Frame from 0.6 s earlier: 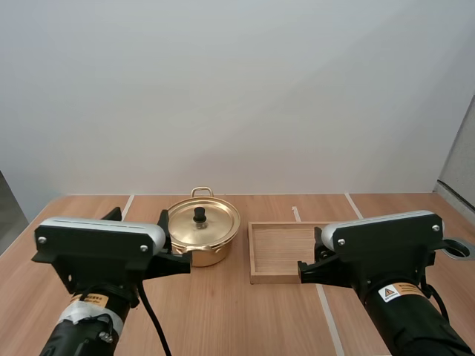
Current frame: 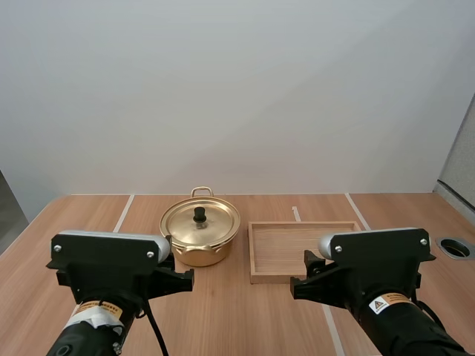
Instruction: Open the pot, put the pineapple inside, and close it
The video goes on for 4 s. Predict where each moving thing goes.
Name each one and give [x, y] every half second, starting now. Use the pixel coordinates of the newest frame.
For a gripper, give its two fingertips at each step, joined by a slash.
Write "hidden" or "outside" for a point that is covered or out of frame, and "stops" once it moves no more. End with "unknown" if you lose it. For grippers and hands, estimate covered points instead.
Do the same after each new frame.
robot's left gripper: [127, 240]/[170, 240] [116, 254]/[159, 249] [131, 254]/[151, 252] [143, 253]/[143, 253] stops
robot's right gripper: [309, 255]/[352, 252] [286, 265]/[326, 253] [311, 259]/[316, 258] [320, 257]/[320, 257] [320, 257]/[320, 257] [321, 264]/[321, 264] [322, 261]/[322, 261] [337, 262]/[337, 262] [332, 262]/[332, 262]

